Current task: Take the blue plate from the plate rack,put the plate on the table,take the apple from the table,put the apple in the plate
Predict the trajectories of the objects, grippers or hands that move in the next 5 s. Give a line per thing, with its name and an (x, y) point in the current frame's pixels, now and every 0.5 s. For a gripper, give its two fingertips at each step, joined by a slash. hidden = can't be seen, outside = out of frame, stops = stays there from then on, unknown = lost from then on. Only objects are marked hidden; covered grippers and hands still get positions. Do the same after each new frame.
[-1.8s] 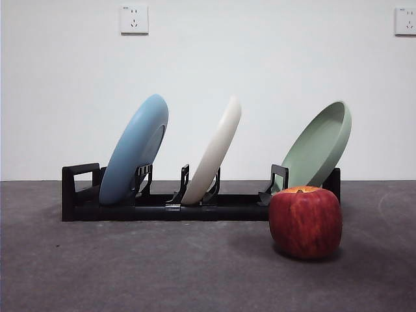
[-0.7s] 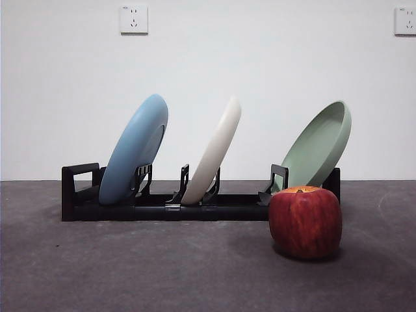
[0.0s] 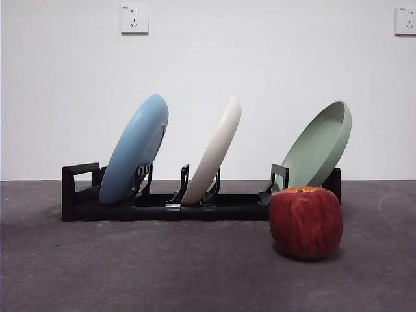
blue plate: (134, 150) (134, 150) (134, 150) (134, 148) (135, 126) (97, 52) (89, 56) (122, 169) (141, 244) stops
left gripper: outside (46, 44)/(72, 16) (122, 69)/(157, 49) (139, 113)/(172, 107) (157, 93)/(165, 97) outside outside (155, 161)/(164, 172) (161, 242)/(185, 292) outside outside
right gripper: outside (374, 32)/(408, 59) (369, 27)/(411, 62) (369, 27)/(411, 62) (369, 27)/(411, 62) (368, 27)/(410, 62) (369, 28)/(410, 62) (370, 29)/(412, 63) (368, 29)/(410, 65) (335, 31)/(390, 77) (288, 142)/(345, 150)

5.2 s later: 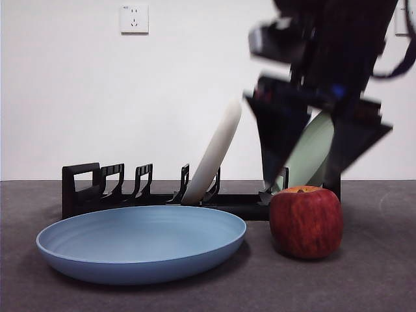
red apple: (306, 222) (308, 222) (238, 140) (156, 176) (153, 204) (152, 215) (148, 216) stops
right gripper: (269, 190)/(327, 181) (276, 232)/(334, 210) (206, 147)/(262, 143) (122, 186)/(182, 174) (120, 218)/(181, 199) (115, 179)/(185, 175) (142, 27)/(213, 58) outside (291, 33)/(294, 38) stops

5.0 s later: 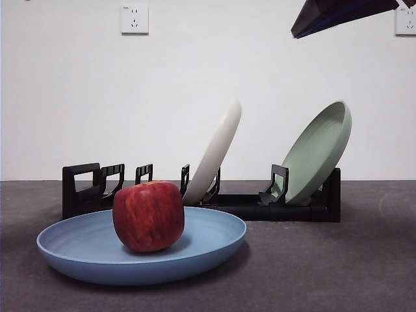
right gripper: (292, 32)/(295, 38) (292, 32)/(295, 38) (292, 32)/(295, 38) (310, 24)/(314, 29) (338, 11)/(342, 17) outside outside outside outside outside outside

